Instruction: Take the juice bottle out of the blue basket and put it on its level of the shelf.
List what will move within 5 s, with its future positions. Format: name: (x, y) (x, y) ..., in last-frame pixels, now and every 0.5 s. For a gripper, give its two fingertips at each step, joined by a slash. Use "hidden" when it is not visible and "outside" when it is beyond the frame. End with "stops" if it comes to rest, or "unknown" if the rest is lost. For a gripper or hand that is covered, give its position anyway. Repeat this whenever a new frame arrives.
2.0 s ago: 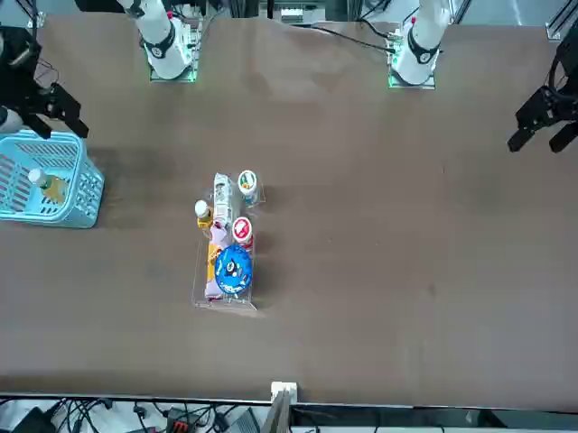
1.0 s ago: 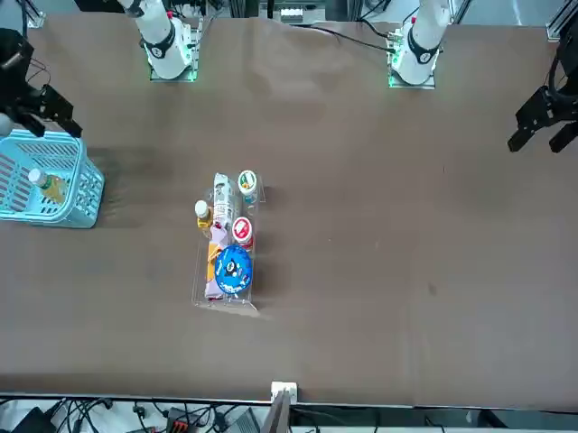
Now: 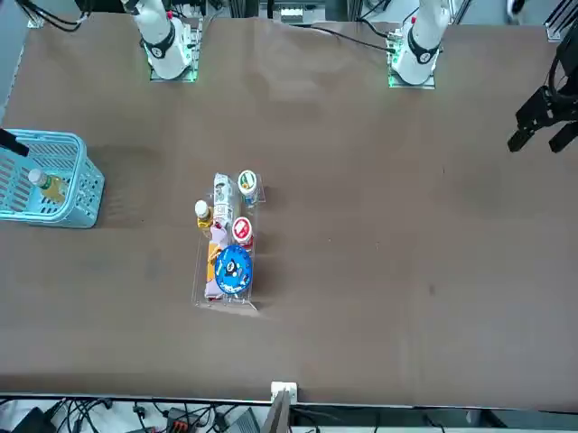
left gripper: (27, 153)/(0, 149) (28, 162)/(0, 160) (37, 168)/(7, 166) (42, 173)/(13, 172) (45, 177)/(16, 176) (48, 180)/(20, 178) (51, 183)/(24, 181) (51, 183)/(26, 182) (52, 184)/(27, 183) stops

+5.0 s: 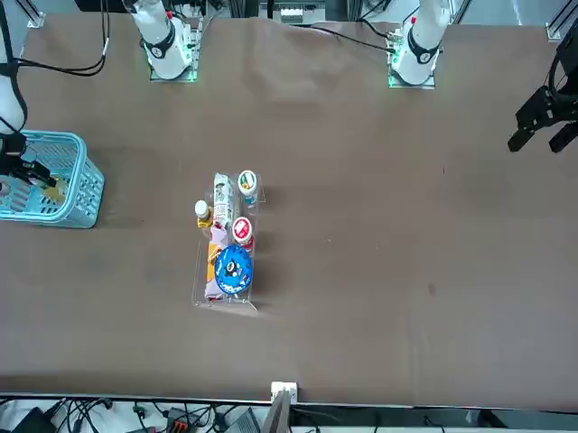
yellow juice bottle with white cap: (50, 186) (50, 186) (50, 187) (44, 185) (27, 176) (9, 172) (27, 189) (82, 217) (120, 246) (158, 258) (177, 263)
left gripper: (55, 185)/(32, 184) (54, 185)/(37, 186) (53, 185)/(42, 189) (46, 181)/(35, 186) (23, 166)/(14, 173) (3, 160)/(0, 168) (23, 175)/(14, 186) (82, 203)/(66, 218) (121, 231)/(106, 252) (157, 246)/(147, 266) (176, 253)/(169, 272)

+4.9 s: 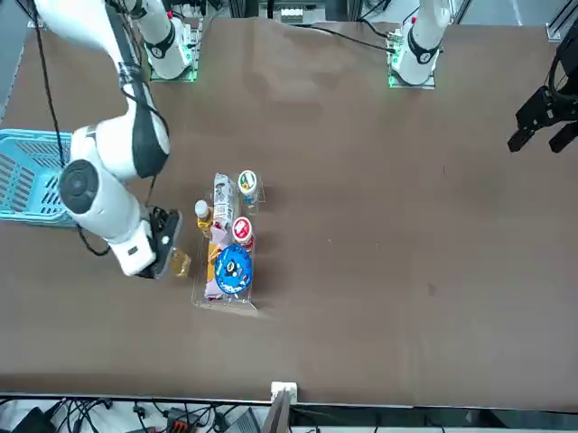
yellow juice bottle with white cap: (174, 262) (185, 267) (191, 266) (196, 265) stops
left gripper: (173, 252)/(166, 271) (184, 256)/(178, 275) (190, 255)/(185, 275) (196, 254)/(190, 274) (197, 253)/(192, 273) (198, 253)/(193, 273) (199, 253)/(194, 272) (200, 252)/(195, 273) (200, 247)/(193, 278) (195, 244)/(185, 284) (176, 242)/(162, 282)

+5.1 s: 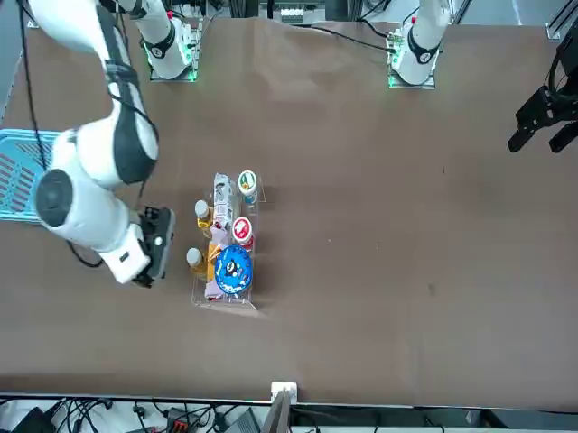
left gripper: (170, 241)/(155, 281) (146, 230)/(133, 269) (129, 213)/(106, 242) (111, 196)/(80, 214) (96, 177)/(61, 186) (88, 154)/(51, 159) (81, 138)/(44, 141) (78, 130)/(42, 131) (78, 129)/(42, 124) stops

